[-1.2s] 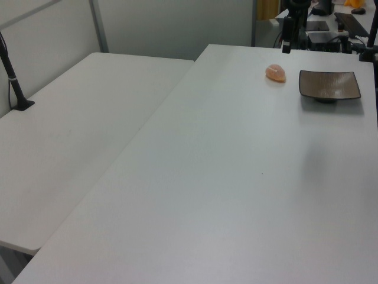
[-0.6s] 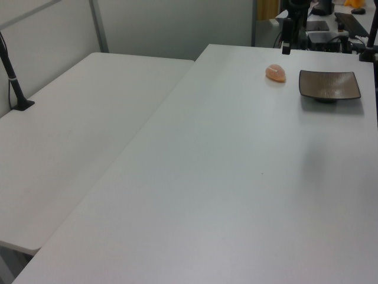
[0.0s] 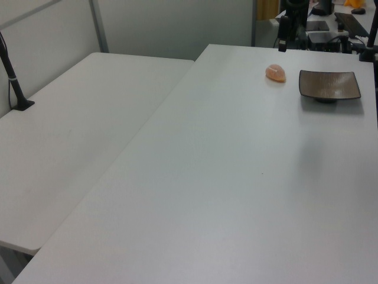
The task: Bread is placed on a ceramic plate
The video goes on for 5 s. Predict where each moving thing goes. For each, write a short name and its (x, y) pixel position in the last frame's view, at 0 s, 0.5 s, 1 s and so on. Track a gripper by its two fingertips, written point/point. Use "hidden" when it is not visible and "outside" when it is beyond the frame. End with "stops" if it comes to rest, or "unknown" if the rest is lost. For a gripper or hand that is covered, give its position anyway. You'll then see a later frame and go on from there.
oval bread roll: (276, 73) (276, 73) (276, 73) (276, 73) (276, 73) (276, 73) (275, 73) (273, 67) (288, 58) (306, 48) (323, 72)
gripper: (291, 41)/(282, 51) (285, 39)/(272, 48) (288, 38)/(272, 44) (289, 42)/(271, 45) (289, 59)/(271, 63) (286, 67)/(268, 72) (281, 71)/(270, 74) (277, 66)/(269, 68) (283, 43)/(275, 44) (309, 45)/(304, 48) (325, 68)/(322, 72)

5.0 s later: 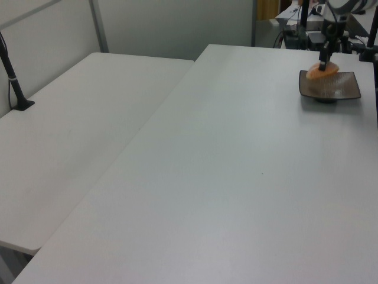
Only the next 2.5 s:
oval bread roll: (322, 70) (325, 87) stops
gripper: (325, 66)/(322, 70) (326, 71)/(320, 79) (323, 59)/(315, 66) (305, 48)/(292, 54) (292, 50)/(282, 60) (288, 56)/(279, 68)

